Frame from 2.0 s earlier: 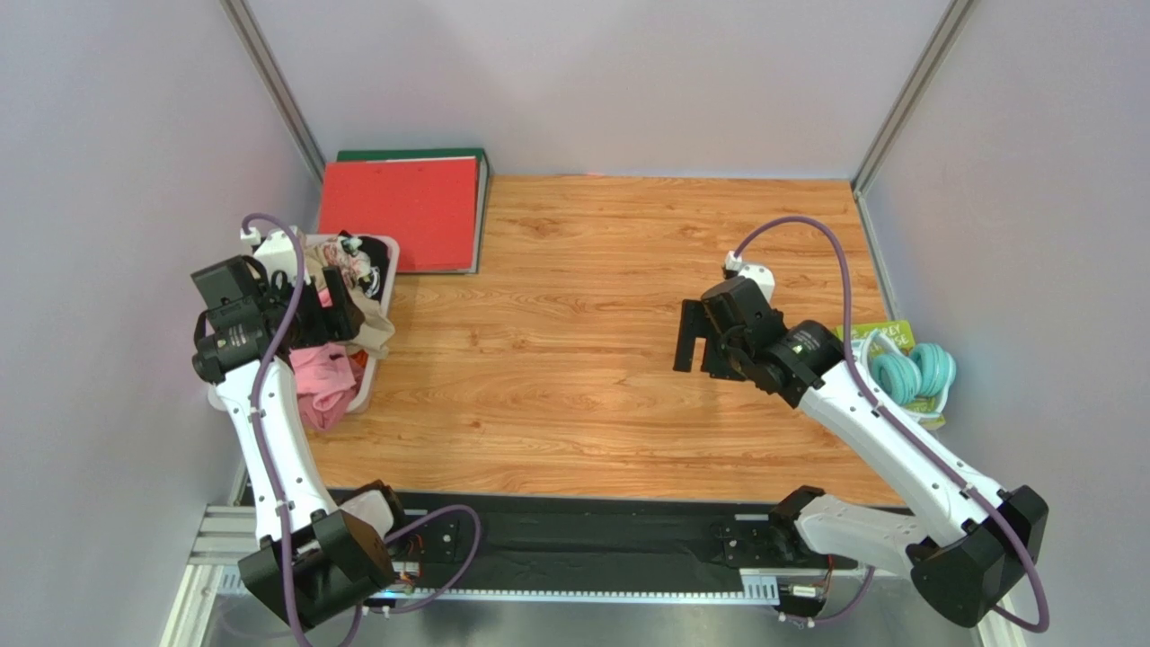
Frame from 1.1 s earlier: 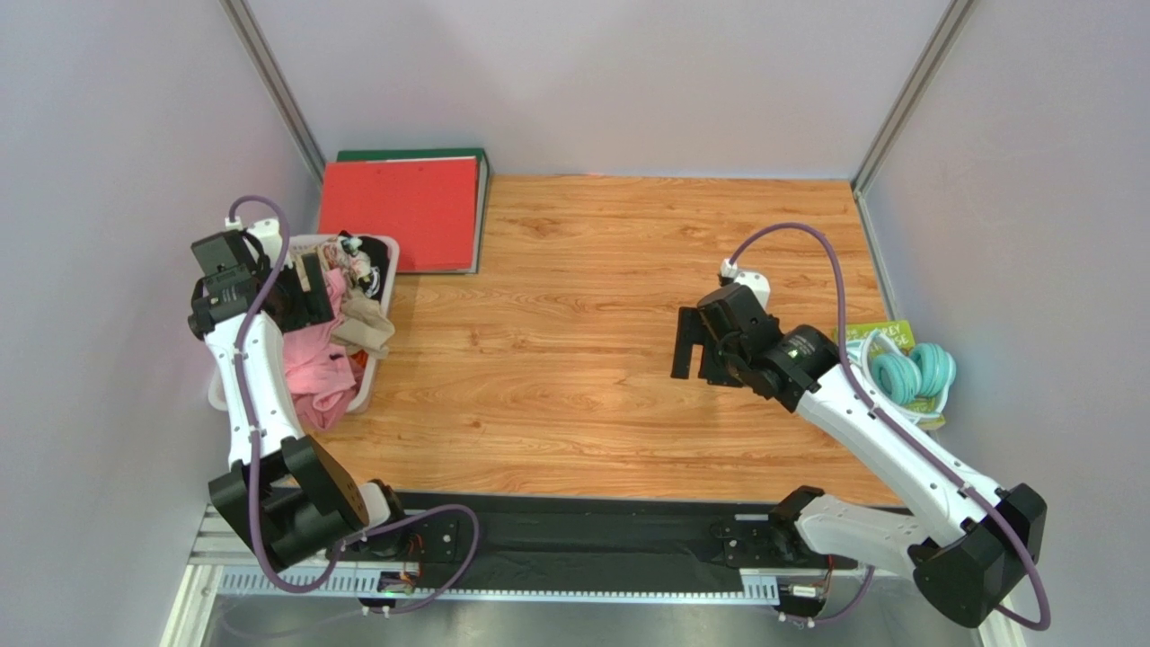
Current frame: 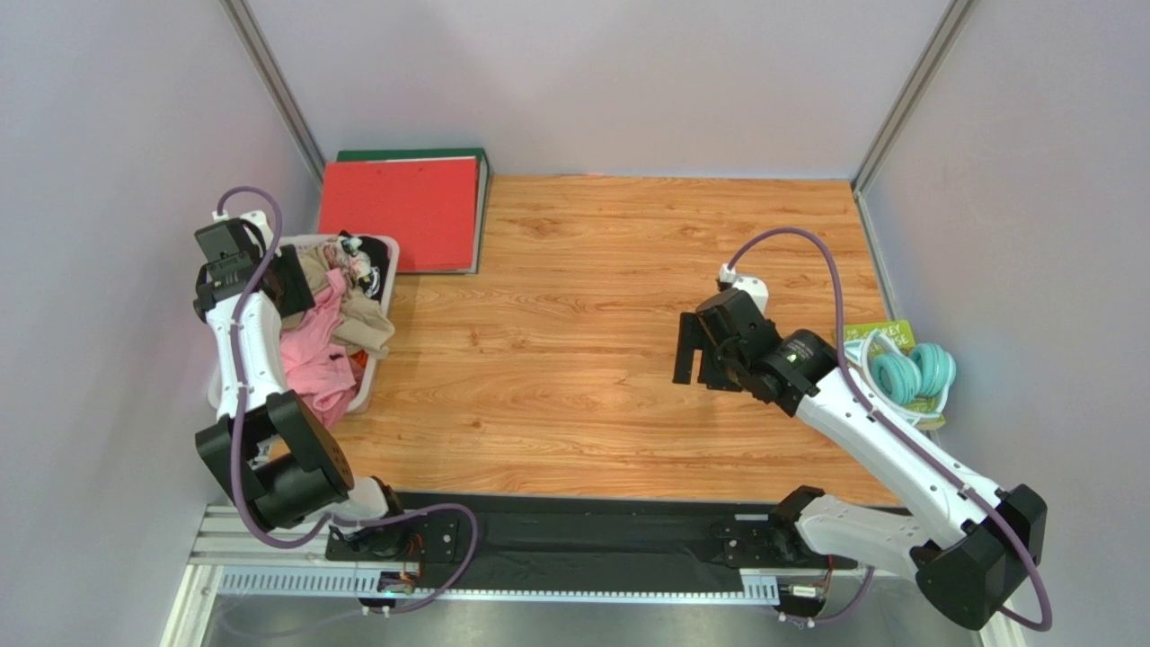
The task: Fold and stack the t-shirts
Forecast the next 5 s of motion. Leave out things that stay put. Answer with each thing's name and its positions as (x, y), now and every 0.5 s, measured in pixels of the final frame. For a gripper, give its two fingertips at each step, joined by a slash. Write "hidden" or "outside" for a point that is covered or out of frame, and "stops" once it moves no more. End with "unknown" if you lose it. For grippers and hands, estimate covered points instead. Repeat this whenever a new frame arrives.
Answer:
tan t-shirt: (341, 298) (341, 298) (339, 294) (318, 259) (297, 225) (292, 195) (341, 218) (422, 306) (453, 320) (500, 333) (560, 314)
pink t-shirt: (313, 361) (313, 361) (308, 355) (296, 346) (295, 338) (288, 350) (282, 368) stops
robot's left gripper: (276, 312)/(306, 302) (292, 308)/(292, 308) (313, 271)/(313, 271) (298, 158)/(298, 158) (243, 83)/(243, 83) outside outside (331, 92)/(331, 92) (375, 176)/(375, 176) (528, 188)/(528, 188) (568, 131)/(568, 131)
robot's right gripper: (680, 371)/(731, 375) (684, 375)/(734, 379) (685, 378)/(733, 382) (687, 376)/(733, 381) (689, 387)/(733, 390) (680, 400)/(722, 401) (685, 393)/(727, 394) (698, 370)/(741, 374) (690, 369)/(732, 371) (684, 371)/(726, 372) (681, 377)/(723, 377)

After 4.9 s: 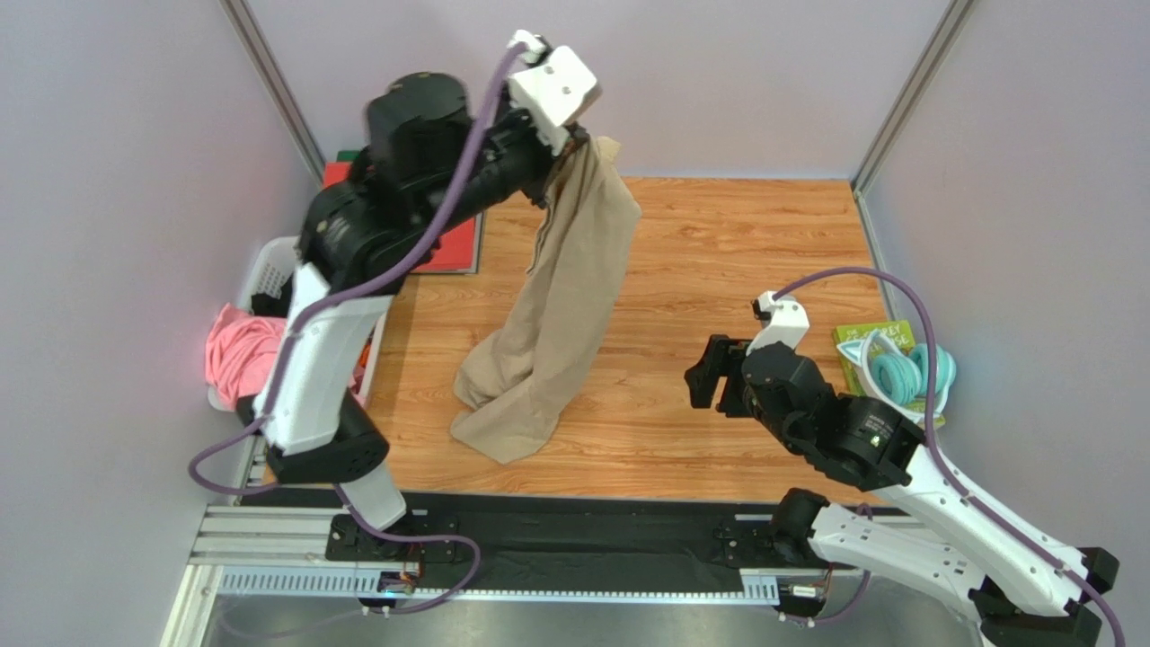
tan t-shirt: (553, 318) (580, 299) (520, 313) (493, 307) (491, 307) (489, 307) (489, 307) (489, 308) (483, 307) (524, 311) (547, 310)
robot's left gripper: (588, 134)/(588, 134) (561, 112)/(561, 112) (426, 121)/(426, 121) (421, 143)/(421, 143) (422, 160)/(422, 160) (416, 163)/(416, 163) (418, 165)/(418, 165) (419, 166)/(419, 166) (419, 177)/(419, 177) (393, 171)/(393, 171) (346, 179)/(346, 179)
robot's right gripper: (687, 375)/(730, 376) (647, 392)/(691, 386) (607, 407)/(652, 396) (542, 439)/(584, 418) (496, 428)/(532, 406) (505, 410)/(534, 397) (509, 411)/(524, 405) (511, 410)/(521, 406) (534, 380)/(534, 380) (652, 282)/(652, 282) (739, 271)/(739, 271)

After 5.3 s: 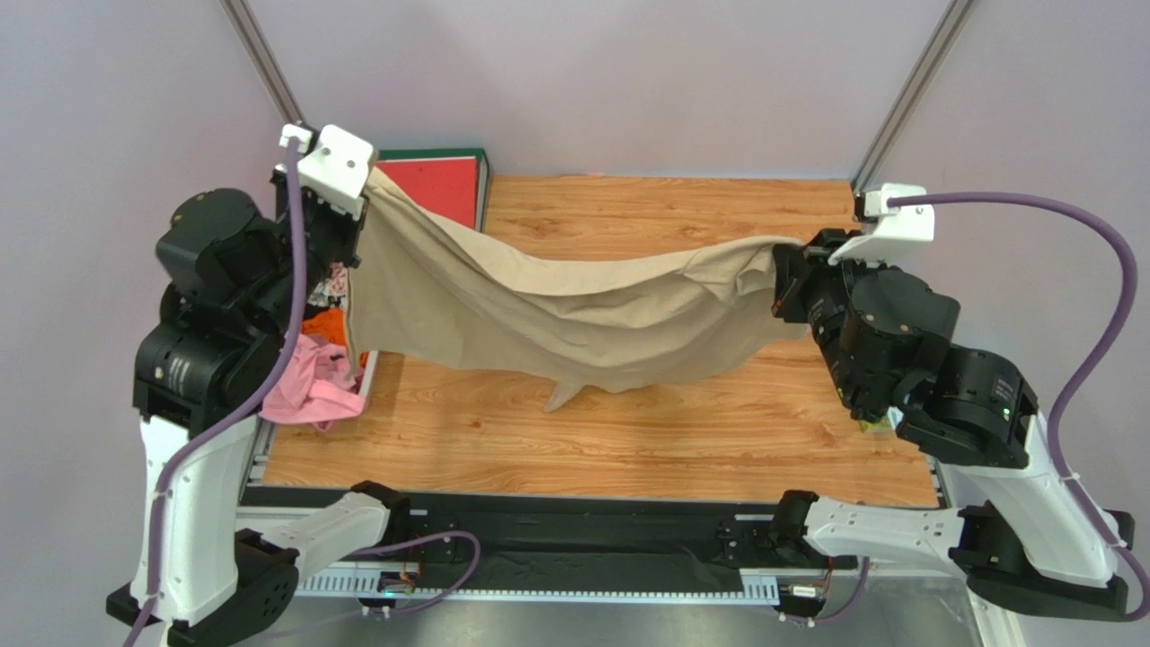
tan t-shirt: (550, 307) (617, 242) (622, 237) (609, 306) (618, 349) (618, 349) (618, 349) (618, 349) (618, 349) (618, 349) (632, 343)
robot's left gripper: (365, 181)/(365, 181) (460, 139)/(460, 139) (453, 152)/(453, 152) (429, 268)/(462, 291) (431, 239)/(476, 265) (444, 277)/(480, 294) (443, 294)/(477, 310) (456, 286)/(486, 299) (458, 294)/(483, 305) (437, 333)/(460, 344) (437, 329)/(460, 340)
robot's right gripper: (780, 247)/(780, 247) (794, 153)/(794, 153) (769, 145)/(769, 145) (707, 339)/(764, 350) (674, 277)/(726, 283) (706, 227)/(733, 235) (692, 279)/(718, 286) (698, 272)/(714, 277) (696, 273)/(720, 281) (708, 280)/(716, 282) (714, 277)/(714, 277)

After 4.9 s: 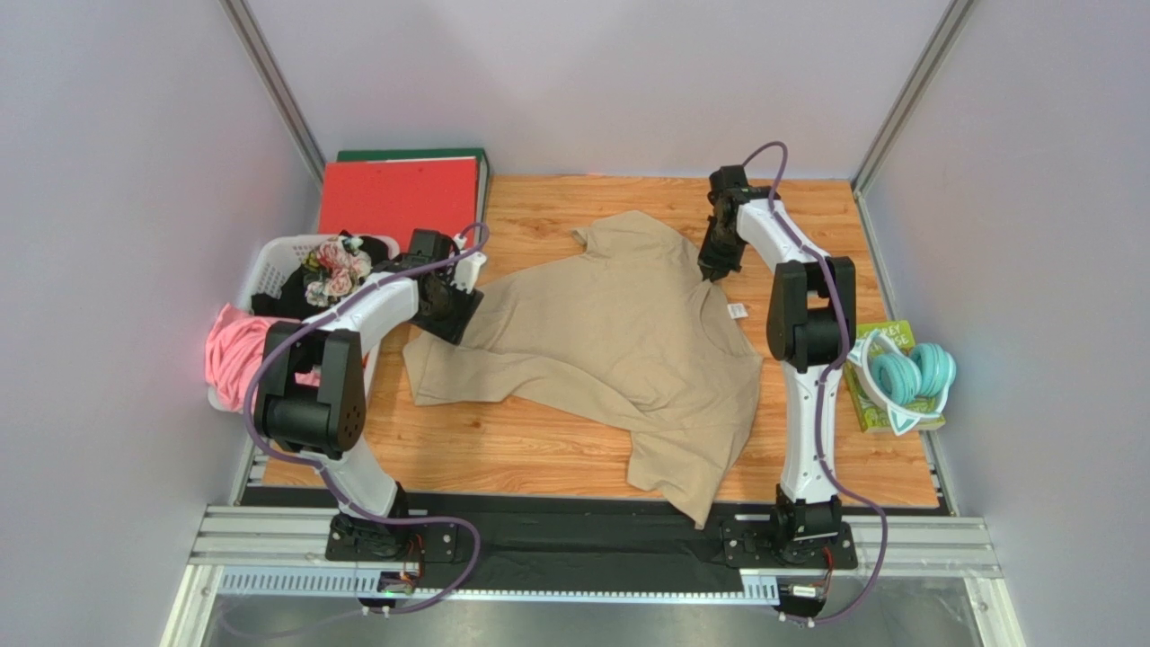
tan t-shirt: (618, 349) (666, 330) (679, 329) stops
robot's left gripper: (437, 330)/(460, 341) (440, 310)/(462, 321) (474, 303)/(495, 315) (463, 344)/(485, 356) (471, 348)/(492, 359) (482, 327)/(500, 335) (482, 336)/(496, 342) (487, 344)/(494, 346) stops
robot's right gripper: (711, 280)/(711, 280) (769, 273)/(769, 273) (733, 275)/(764, 286) (750, 223)/(778, 234) (690, 266)/(713, 274) (690, 271)/(706, 277) stops

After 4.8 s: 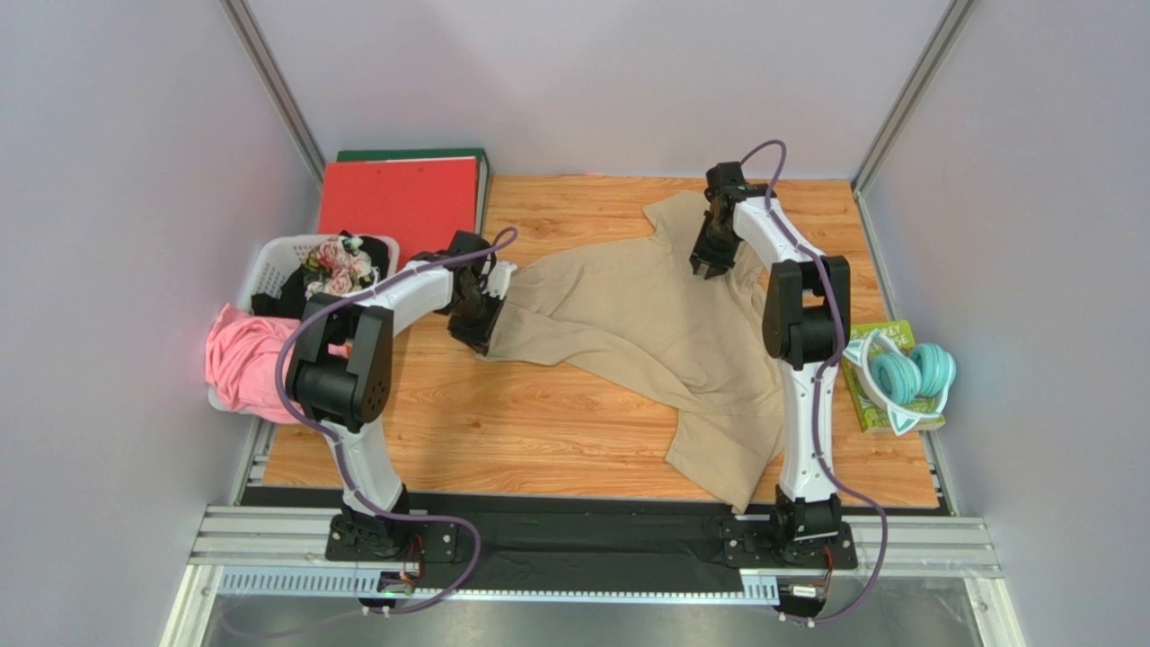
tan t-shirt: (679, 329) (679, 329) (679, 329) (678, 329) (672, 333) (654, 343) (647, 343) (645, 341) (641, 341) stops
robot's left gripper: (485, 352)/(486, 352) (484, 337)/(487, 338) (486, 338)/(486, 338) (487, 318)/(487, 318) (479, 342)/(479, 342) (471, 380)/(475, 389) (492, 312)/(497, 315) (503, 308)/(509, 310) (487, 297)/(496, 299) (485, 278)/(496, 280) (467, 257)/(479, 260)
robot's right gripper: (699, 272)/(709, 276) (699, 273)/(708, 276) (699, 272)/(708, 276) (699, 272)/(708, 276) (699, 273)/(708, 276) (700, 273)/(709, 276) (700, 272)/(708, 276) (697, 265)/(705, 269) (695, 262)/(704, 266) (716, 238)/(724, 244) (707, 214)/(734, 227)

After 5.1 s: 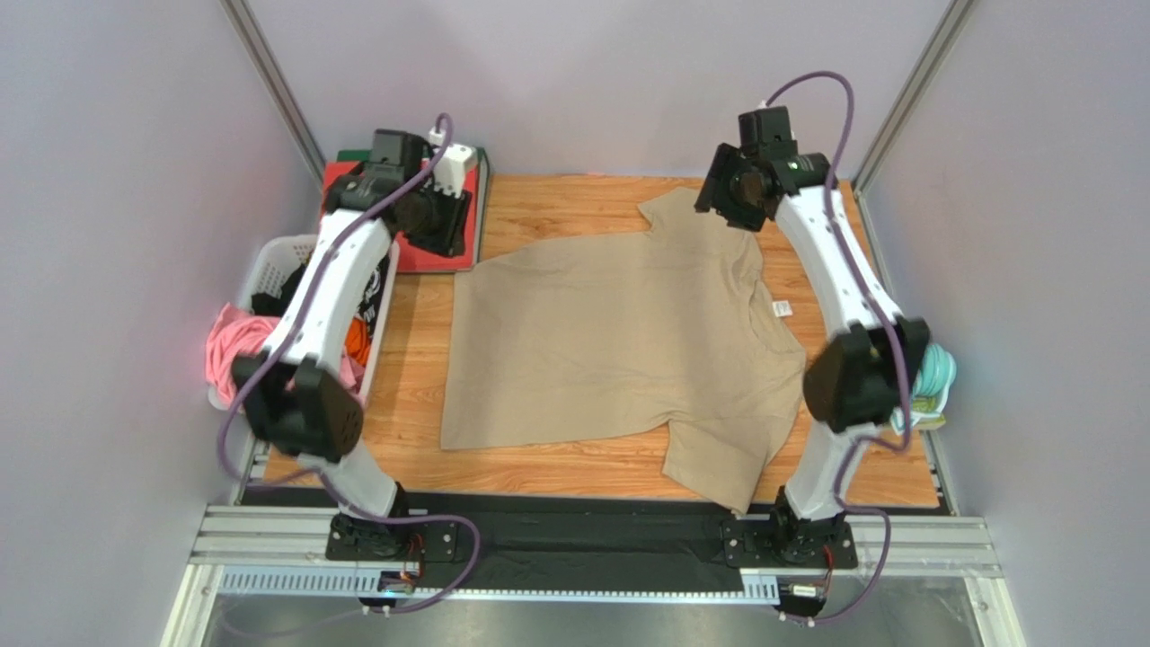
robot's left gripper: (450, 247)/(464, 252) (429, 377)/(443, 385) (433, 376)/(445, 384) (436, 409)/(446, 418) (440, 414)/(449, 424) (437, 420)/(449, 436) (436, 439)/(446, 453) (439, 439)/(447, 450) (449, 444)/(449, 444) (437, 428)/(437, 428) (433, 421)/(433, 421)
robot's right gripper: (703, 210)/(732, 222) (699, 410)/(732, 419) (709, 490)/(743, 501) (717, 505)/(750, 518) (719, 508)/(753, 520) (719, 507)/(753, 519) (720, 505)/(754, 517) (718, 498)/(752, 511) (721, 500)/(755, 513) (722, 504)/(755, 515) (725, 500)/(746, 507)

